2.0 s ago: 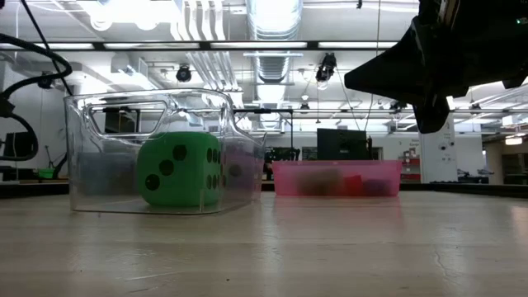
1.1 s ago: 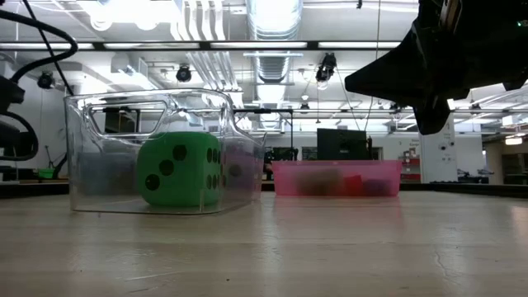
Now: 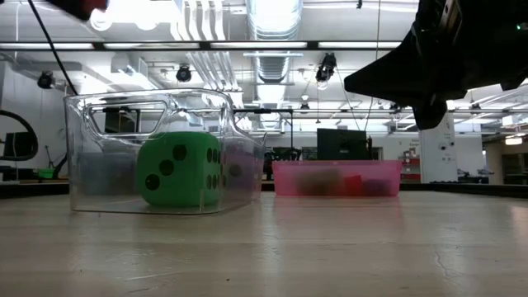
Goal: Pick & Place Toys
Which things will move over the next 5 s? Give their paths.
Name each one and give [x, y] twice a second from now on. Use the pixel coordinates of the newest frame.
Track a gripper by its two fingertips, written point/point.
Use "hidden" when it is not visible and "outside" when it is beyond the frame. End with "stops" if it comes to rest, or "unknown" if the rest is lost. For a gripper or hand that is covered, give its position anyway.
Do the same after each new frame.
small red block: [92, 2] hidden hidden [293, 45] [301, 105] [308, 155] [312, 178] stops
robot's left gripper: [102, 9]/[88, 1] outside outside [306, 68]/[309, 63] [310, 134]/[315, 132] [296, 149]/[308, 146] [286, 132]/[304, 124] [236, 38]/[234, 12] [170, 48]/[151, 14] [140, 40]/[102, 3] [127, 28]/outside
robot's right gripper: [344, 86]/[344, 86] [345, 95]/[345, 96] [347, 108]/[347, 108] [348, 111]/[348, 111] [348, 111]/[348, 111] [346, 110]/[346, 110] [341, 113]/[341, 113] [339, 113]/[339, 113] [329, 49]/[329, 49] outside outside

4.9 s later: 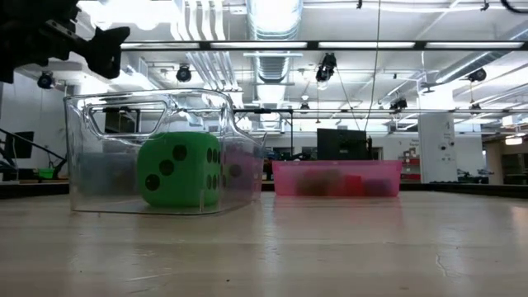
robot's left gripper: [128, 31]/outside [122, 25]/outside [115, 24]/outside [110, 33]/outside [112, 41]/[57, 7] [123, 57]/[75, 27] [125, 60]/[80, 30] stops
robot's right gripper: outside outside outside [440, 16]/[440, 16] [437, 22]/[437, 22] [434, 27]/[434, 27] [433, 60]/[432, 60] [434, 49]/[434, 49] [434, 43]/[434, 44] stops

